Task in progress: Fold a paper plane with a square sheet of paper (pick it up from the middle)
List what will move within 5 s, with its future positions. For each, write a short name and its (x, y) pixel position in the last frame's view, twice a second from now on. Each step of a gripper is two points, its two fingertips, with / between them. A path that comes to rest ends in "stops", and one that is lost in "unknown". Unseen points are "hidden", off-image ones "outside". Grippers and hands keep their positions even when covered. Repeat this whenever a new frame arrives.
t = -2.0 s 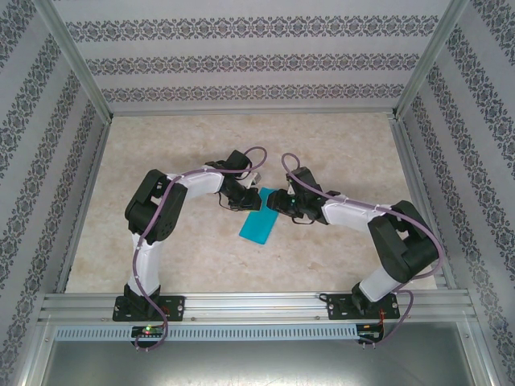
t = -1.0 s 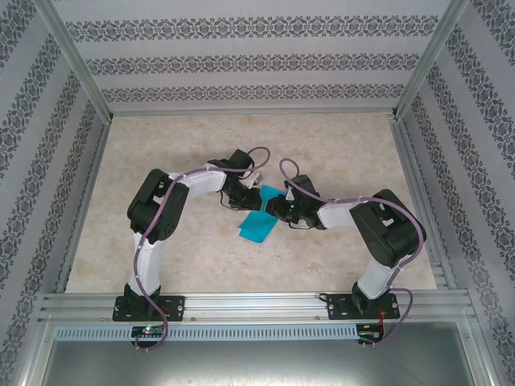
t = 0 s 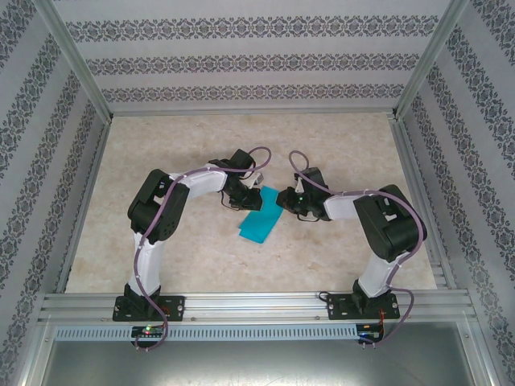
robot's right gripper: (278, 201)/(281, 202) (276, 195)/(278, 196) (282, 194)/(284, 195) (282, 193)/(285, 195) (269, 210)/(272, 211) (274, 218)/(276, 219) (264, 213)/(267, 214) (269, 223)/(272, 224) (267, 220)/(270, 220) (258, 224)/(261, 225) (260, 234)/(262, 235)

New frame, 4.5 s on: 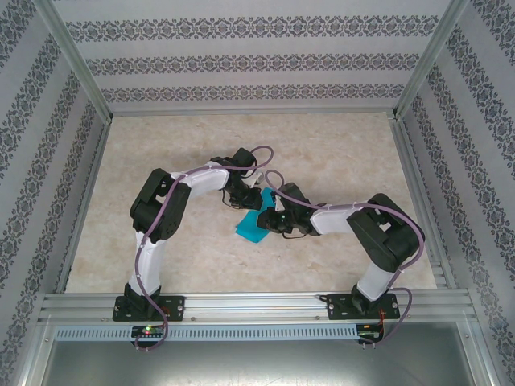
robot's right gripper: (258, 224)/(261, 225) (260, 234)/(263, 235) (258, 233)/(261, 234) (254, 232)/(257, 233) (252, 243)/(255, 244) (265, 237)/(270, 239) (276, 215)/(284, 220) (272, 206)/(279, 211) (277, 205)/(286, 209) (276, 203)/(284, 208) (265, 199)/(274, 203)

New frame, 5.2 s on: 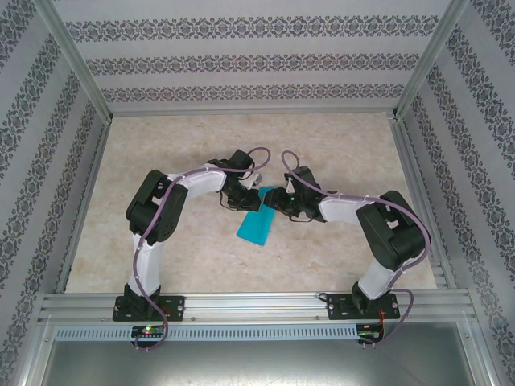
blue folded paper sheet: (259, 216) (258, 215) (261, 203) (264, 188) (265, 174) (265, 171) (266, 170) (267, 169) (266, 170) (257, 180) (252, 197)
robot's left gripper: (254, 211)/(257, 212) (253, 211)/(257, 211) (249, 209)/(258, 210) (238, 188)/(252, 186) (242, 189)/(255, 184) (239, 189)/(252, 184) (240, 189)/(252, 185) (242, 190)/(252, 186) (243, 190)/(245, 189) (238, 204)/(238, 204) (235, 217)/(236, 216)
robot's right gripper: (265, 201)/(273, 205) (266, 206)/(270, 208) (269, 205)/(269, 205) (275, 180)/(275, 181) (278, 166)/(278, 166) (279, 164)/(280, 165) (279, 164)/(280, 165) (280, 164)/(280, 164) (280, 162)/(280, 163) (269, 174)/(269, 174) (263, 188)/(264, 190)

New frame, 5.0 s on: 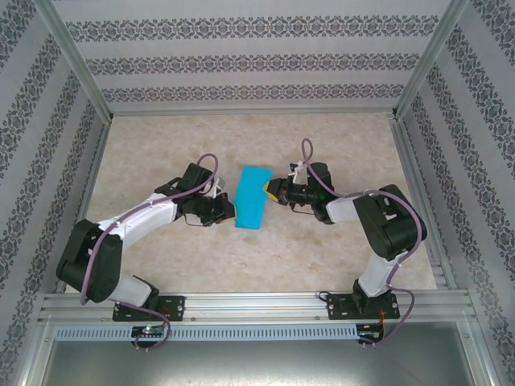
blue folded paper sheet: (252, 197) (258, 208) (261, 209) (262, 210) (262, 209) stops
robot's left gripper: (235, 217)/(236, 217) (244, 225)/(245, 225) (250, 231)/(251, 230) (253, 227)/(253, 226) (257, 221)/(258, 221) (266, 211)/(267, 211) (267, 212)/(268, 211) (266, 213)/(267, 212) (265, 214)/(266, 214) (267, 214)/(268, 213) (266, 214)/(272, 211)
robot's right gripper: (263, 188)/(264, 190) (270, 194)/(277, 199) (277, 194)/(285, 197) (270, 199)/(273, 200) (268, 201)/(271, 202) (268, 202)/(271, 202) (268, 202)/(270, 203) (268, 202)/(270, 203) (267, 201)/(269, 202) (270, 200)/(272, 201) (274, 209)/(277, 210)

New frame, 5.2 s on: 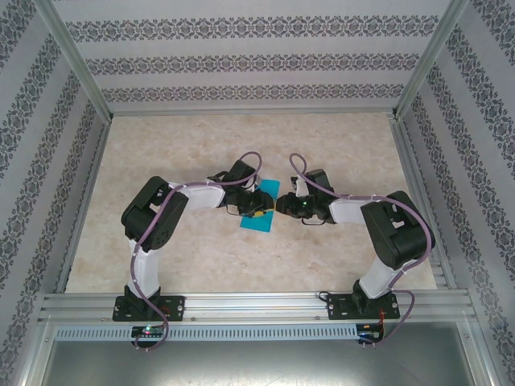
robot's left gripper: (265, 213)/(273, 209) (268, 210)/(273, 208) (269, 210)/(270, 210) (266, 209)/(267, 208) (266, 209)/(267, 208) (262, 201)/(265, 199) (258, 196)/(262, 195) (256, 202)/(261, 202) (257, 202)/(262, 201) (259, 192)/(264, 191) (257, 196)/(263, 196)

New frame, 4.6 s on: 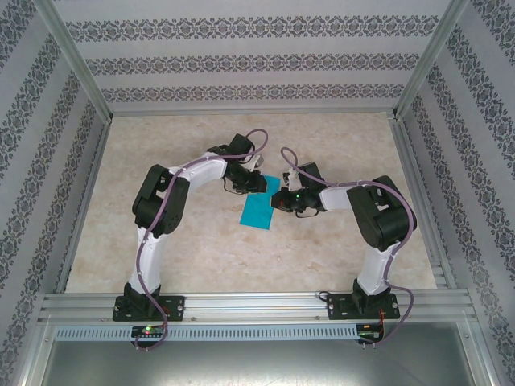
robot's left gripper: (259, 192)/(264, 192) (257, 196)/(263, 196) (258, 196)/(263, 196) (258, 197)/(263, 197) (258, 197)/(263, 197) (258, 197)/(263, 197) (258, 197)/(263, 197) (259, 197)/(264, 197) (263, 187)/(269, 187) (258, 202)/(263, 201) (257, 206)/(263, 205)

